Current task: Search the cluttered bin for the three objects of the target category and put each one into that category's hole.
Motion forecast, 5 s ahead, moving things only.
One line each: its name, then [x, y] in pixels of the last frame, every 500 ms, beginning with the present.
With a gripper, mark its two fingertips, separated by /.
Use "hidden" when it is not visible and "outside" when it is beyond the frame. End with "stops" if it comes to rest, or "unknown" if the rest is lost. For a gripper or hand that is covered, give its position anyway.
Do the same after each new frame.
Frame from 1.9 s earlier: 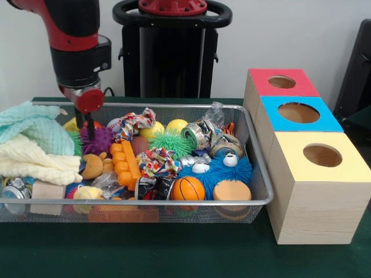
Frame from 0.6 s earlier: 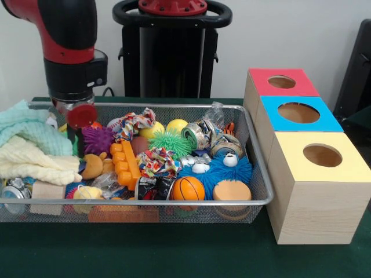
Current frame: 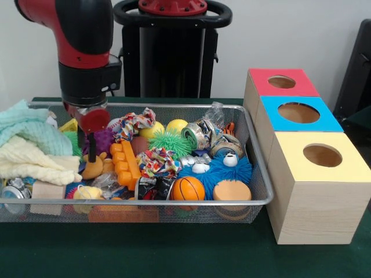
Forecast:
brown plush bear: [98, 166] [98, 166] [98, 166] [99, 166] [101, 166] [105, 168] [111, 167] [118, 163] stops
long orange toy block: [125, 164] [125, 164] [125, 164] [125, 164] [128, 164] [131, 163] [135, 162] [144, 160] stops
purple spiky ball: [98, 141] [97, 141] [98, 141] [100, 141] [101, 141] [105, 141] stops
green spiky ball: [69, 145] [68, 145] [69, 142] [71, 144] [72, 145] [76, 147] [80, 149] [76, 150] stops
green spiky ball: [169, 144] [169, 144] [169, 144] [169, 144] [169, 144] [170, 144] [172, 143] [176, 142] [177, 142] stops
crumpled colorful paper: [158, 163] [158, 163] [158, 163] [158, 163] [160, 163] [163, 163] [165, 162] [172, 161] stops
crushed silver can: [199, 135] [199, 135] [199, 135] [199, 135] [199, 135] [199, 135] [200, 135] [202, 138] [202, 142] stops
gripper: [90, 157]/[80, 147] [69, 159]/[61, 149] [72, 157]/[64, 147] [78, 158]/[71, 148] [80, 163]/[75, 154] [93, 167]/[88, 160] [111, 166]/[106, 160] [132, 166]/[126, 160] stops

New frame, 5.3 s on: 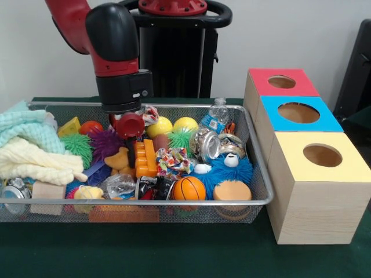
brown plush bear: [121, 162] [126, 158] [143, 117] [144, 78] [124, 76] [134, 99] [147, 111] [210, 84] [280, 61] [285, 67] [291, 60]
long orange toy block: [146, 159] [151, 156] [159, 139] [136, 148] stops
gripper: [133, 164]/[133, 164] [138, 157]/[138, 157] [153, 112]/[153, 112] [151, 71]/[151, 71] [131, 75]/[131, 75] [144, 99]/[144, 99] [157, 111]/[157, 111] [229, 75]/[229, 75] [298, 56]/[298, 56] [287, 73]/[287, 73] [296, 57]/[296, 57]

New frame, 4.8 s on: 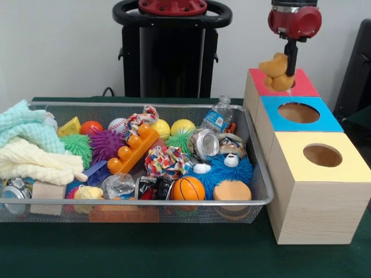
brown plush bear: [278, 72] [309, 44] [315, 31] [294, 38] [285, 44] [288, 50] [284, 54] [283, 55] [283, 56] [281, 56] [278, 57]
gripper: [285, 71]/[285, 71] [315, 41]/[315, 41] [320, 27]/[320, 27] [296, 32]/[296, 32] [292, 41]/[292, 41] [297, 46]/[297, 46] [291, 51]/[291, 51] [290, 53]/[290, 53] [291, 53]/[291, 53] [288, 53]/[288, 53] [286, 54]/[286, 54]

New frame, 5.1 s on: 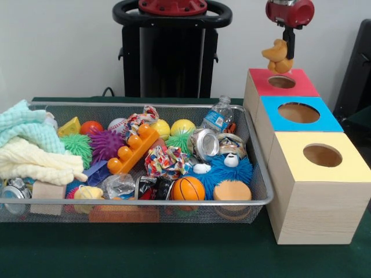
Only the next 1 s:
brown plush bear: [278, 57] [286, 58] [282, 60]
gripper: [286, 54]/[286, 54] [291, 55]/[291, 55] [305, 58]/[293, 53]

